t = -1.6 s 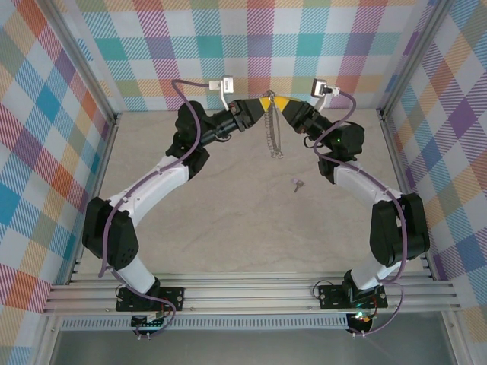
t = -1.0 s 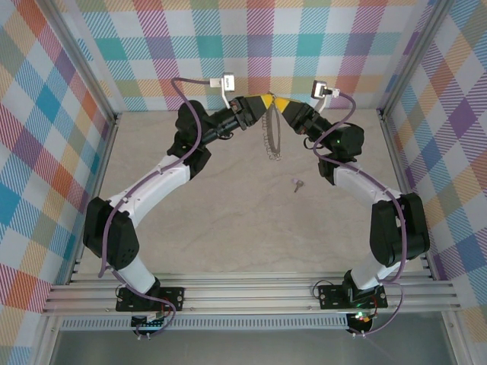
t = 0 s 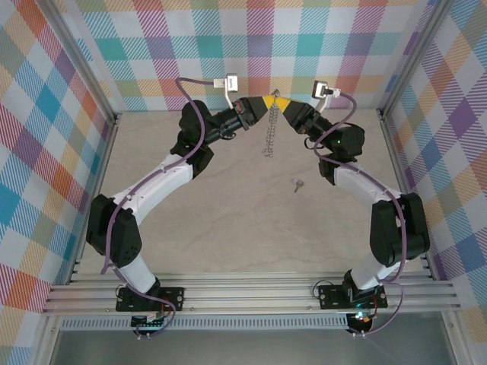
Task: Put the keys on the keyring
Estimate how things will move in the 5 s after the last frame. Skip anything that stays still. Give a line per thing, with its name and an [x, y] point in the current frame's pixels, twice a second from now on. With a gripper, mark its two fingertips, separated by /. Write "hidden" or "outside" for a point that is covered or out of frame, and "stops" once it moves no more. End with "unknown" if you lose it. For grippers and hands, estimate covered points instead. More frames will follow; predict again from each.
large metal keyring with small rings: [272, 124] [276, 128] [281, 132] [276, 142] [276, 154] [273, 160] [276, 163] [277, 163] [275, 160] stops
robot's left gripper: [273, 98]/[273, 98] [273, 98]/[273, 98] [274, 104]/[274, 104] [275, 117]/[275, 117] [274, 124]/[274, 124] [274, 134]/[274, 134] [274, 135]/[274, 135] [274, 132]/[274, 132] [276, 133]/[276, 133] [276, 132]/[276, 132] [263, 119]/[265, 124]
robot's right gripper: [277, 100]/[277, 100] [278, 100]/[277, 99] [286, 104]/[286, 103] [289, 122]/[301, 123] [292, 135]/[300, 132] [288, 135]/[290, 131] [285, 140]/[286, 138] [282, 138]/[283, 136] [281, 135]/[282, 133] stops

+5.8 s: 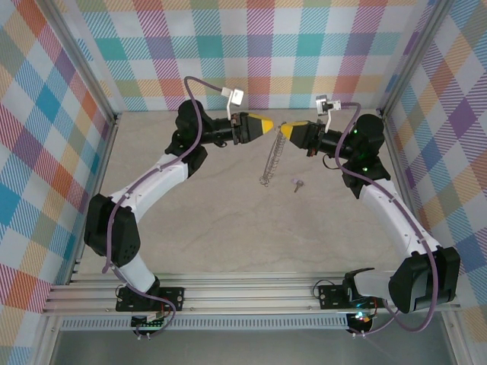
large metal keyring with small rings: [273, 155] [274, 154] [276, 155] [277, 156] [276, 161] [273, 166] [274, 165] [259, 149] stops
robot's left gripper: [272, 122]/[273, 125] [277, 127]/[278, 129] [278, 129]/[278, 129] [278, 129]/[278, 129] [279, 132]/[279, 132] [276, 140]/[276, 140] [276, 138]/[276, 138] [257, 130]/[257, 130] [248, 125]/[248, 125] stops
robot's right gripper: [282, 128]/[282, 128] [283, 127]/[283, 127] [283, 127]/[283, 127] [283, 127]/[283, 127] [299, 132]/[303, 128] [296, 139]/[297, 137] [295, 136]/[296, 134] [300, 143]/[306, 147] [301, 171]/[309, 176] [302, 176]/[310, 180] [298, 180]/[305, 184]

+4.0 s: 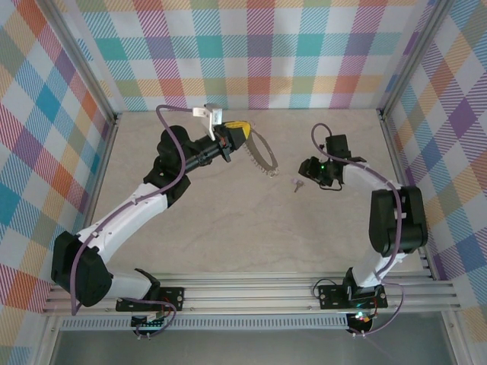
large metal keyring with small rings: [260, 151] [260, 152] [259, 153] [259, 154] [259, 155] [257, 153] [258, 153] [265, 154] [269, 153] stops
key with lilac tag: [298, 185] [298, 185] [298, 185] [297, 184] [295, 182] [293, 178] [292, 155] [293, 137] [288, 134] [280, 134] [276, 135]
robot's left gripper: [248, 125]/[248, 125] [249, 127]/[249, 127] [249, 127]/[249, 127] [250, 129]/[250, 129] [252, 130]/[252, 130] [252, 129]/[252, 129] [258, 126]/[258, 126] [265, 129]/[265, 129] [269, 128]/[269, 128] stops
robot's right gripper: [301, 172]/[309, 176] [302, 176]/[310, 180] [298, 180]/[305, 184] [301, 181]/[305, 183] [302, 181]/[303, 182] [296, 175]/[296, 175] [293, 146]/[293, 146] [296, 123]/[296, 123] [292, 121]/[292, 121] [280, 125]/[280, 125] [277, 126]/[277, 126]

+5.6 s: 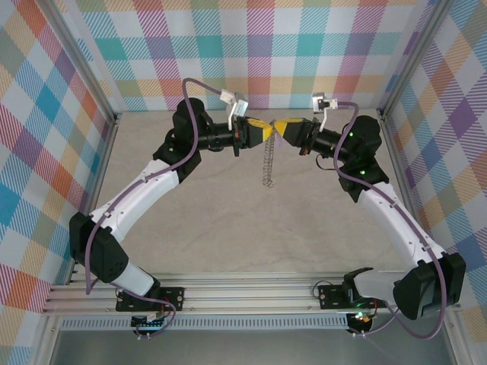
large metal keyring with small rings: [269, 154] [268, 154] [270, 154] [273, 154] [274, 152] [272, 147] [273, 143] [275, 138] [272, 134] stops
key with lilac tag: [277, 135] [277, 134] [277, 133] [276, 135] [275, 135] [276, 132] [280, 128] [281, 123] [278, 119] stops
robot's left gripper: [272, 130]/[272, 130] [272, 130]/[272, 130] [272, 129]/[272, 129] [272, 129]/[272, 129] [272, 128]/[272, 128] [271, 120]/[271, 120] [275, 114]/[275, 114] [274, 106]/[274, 106] stops
robot's right gripper: [276, 124]/[276, 124] [277, 123]/[277, 123] [280, 123]/[280, 123] [281, 126]/[281, 126] [280, 129]/[280, 129] [297, 128]/[301, 126] [297, 118]/[300, 117] [289, 114]/[292, 114] [282, 115]/[283, 115] [289, 114]/[290, 114] [289, 107]/[291, 107]

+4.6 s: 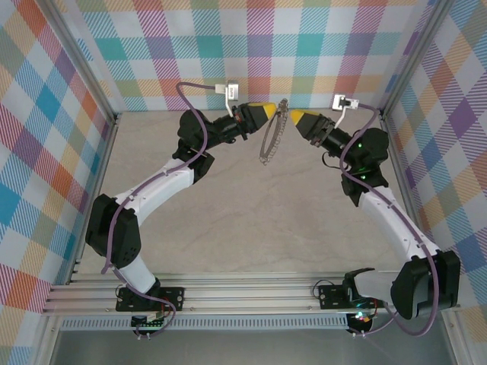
large metal keyring with small rings: [275, 132] [276, 134] [277, 136] [272, 134] [272, 134] [272, 135] [273, 135] [270, 141] [265, 142] stops
key with lilac tag: [282, 117] [281, 119] [280, 120] [277, 120] [277, 121] [278, 122] [279, 122] [277, 126] [273, 127] stops
robot's left gripper: [273, 105]/[273, 105] [273, 105]/[273, 105] [273, 107]/[273, 107] [273, 107]/[273, 107] [273, 107]/[273, 107] [274, 107]/[274, 107] [274, 108]/[274, 108] [256, 103]/[259, 106] [254, 92]/[256, 97] [260, 107]/[261, 111] [260, 111]/[261, 115]
robot's right gripper: [292, 112]/[294, 112] [288, 107]/[289, 106] [281, 109]/[282, 109] [281, 109]/[281, 109] [281, 110]/[281, 110] [280, 110]/[280, 110] [280, 111]/[280, 111] [274, 115]/[274, 115] [274, 117]/[274, 117] [269, 119]/[269, 119] [270, 117]/[270, 117]

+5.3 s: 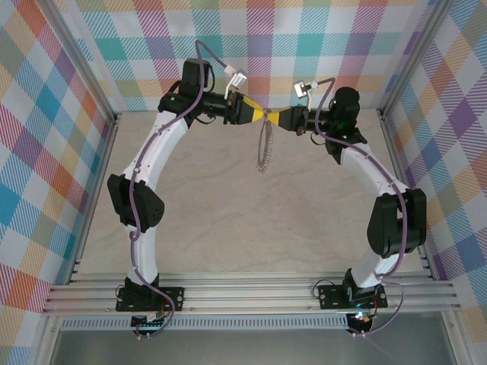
large metal keyring with small rings: [265, 141] [265, 142] [266, 143] [266, 142] [266, 138] [267, 138] [266, 137] [263, 134] [261, 134] [264, 131] [266, 127]
robot's left gripper: [262, 111]/[263, 115] [266, 115]/[266, 118] [266, 117]/[266, 117] [268, 119]/[268, 119] [269, 112]/[269, 112] [271, 113]/[271, 113] [271, 111]/[271, 111] [269, 109]/[270, 109] [268, 108]/[268, 109] [267, 106]/[268, 106] [265, 96]/[265, 96]
robot's right gripper: [270, 116]/[270, 116] [270, 116]/[270, 116] [270, 117]/[270, 116] [275, 121]/[275, 120] [275, 122]/[275, 121] [272, 123]/[273, 121] [272, 126]/[272, 126] [267, 128]/[267, 128] [266, 132]/[266, 132] [264, 130]/[264, 130] [276, 135]/[279, 133]

